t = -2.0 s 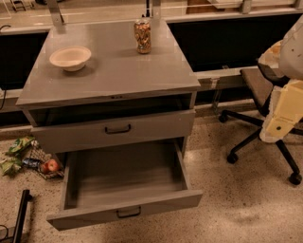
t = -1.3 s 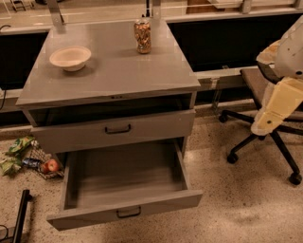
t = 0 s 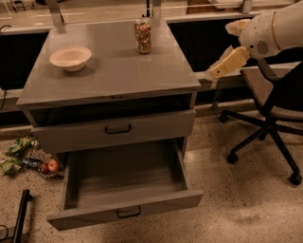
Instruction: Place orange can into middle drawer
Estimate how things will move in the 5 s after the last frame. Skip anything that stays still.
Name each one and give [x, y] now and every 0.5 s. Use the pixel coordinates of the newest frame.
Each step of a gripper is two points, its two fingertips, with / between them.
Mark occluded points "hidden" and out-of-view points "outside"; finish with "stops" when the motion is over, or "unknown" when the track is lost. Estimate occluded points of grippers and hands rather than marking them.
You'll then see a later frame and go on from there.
robot gripper: [207, 76]/[226, 27] [194, 69]/[216, 25] [176, 60]/[202, 22] [159, 54]/[188, 21] [149, 53]/[178, 24] [141, 52]/[172, 26] [140, 49]/[173, 27] [136, 43]/[171, 21] [129, 37]/[164, 15] [129, 34]/[155, 16] [134, 31]/[146, 20]

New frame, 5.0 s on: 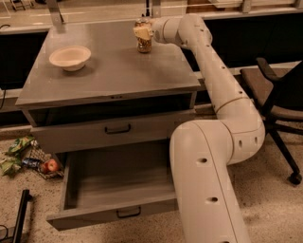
orange can: [143, 35] [141, 32] [133, 25] [127, 30] [121, 33] [113, 34] [106, 36] [100, 64] [94, 92] [96, 105] [94, 132]
robot gripper: [134, 31]/[146, 20] [133, 27]/[142, 17] [124, 21]/[134, 10] [118, 24]/[127, 14] [111, 26]/[120, 15] [103, 28]/[113, 15] [95, 29]/[106, 14] [89, 59]/[100, 43] [83, 89]/[94, 71] [85, 104]/[96, 85] [83, 134]/[92, 112]

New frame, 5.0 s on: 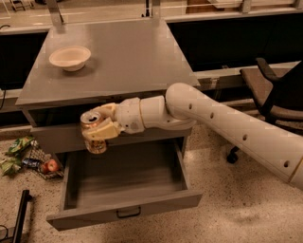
orange can: [94, 132] [95, 145] [96, 159] [97, 169] [100, 171] [103, 174] [107, 180] [108, 181] [111, 178] stops
robot gripper: [83, 134]/[92, 112] [84, 148]/[92, 126] [85, 162]/[91, 141] [87, 172]/[92, 151] [90, 175]/[94, 154] [93, 178]/[97, 159] [97, 185]/[101, 166] [100, 186]/[104, 167] [104, 185]/[107, 166] stops

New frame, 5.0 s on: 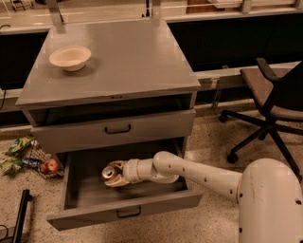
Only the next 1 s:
robot gripper: [105, 183]/[108, 165] [107, 186]/[111, 162] [113, 196]/[121, 157]

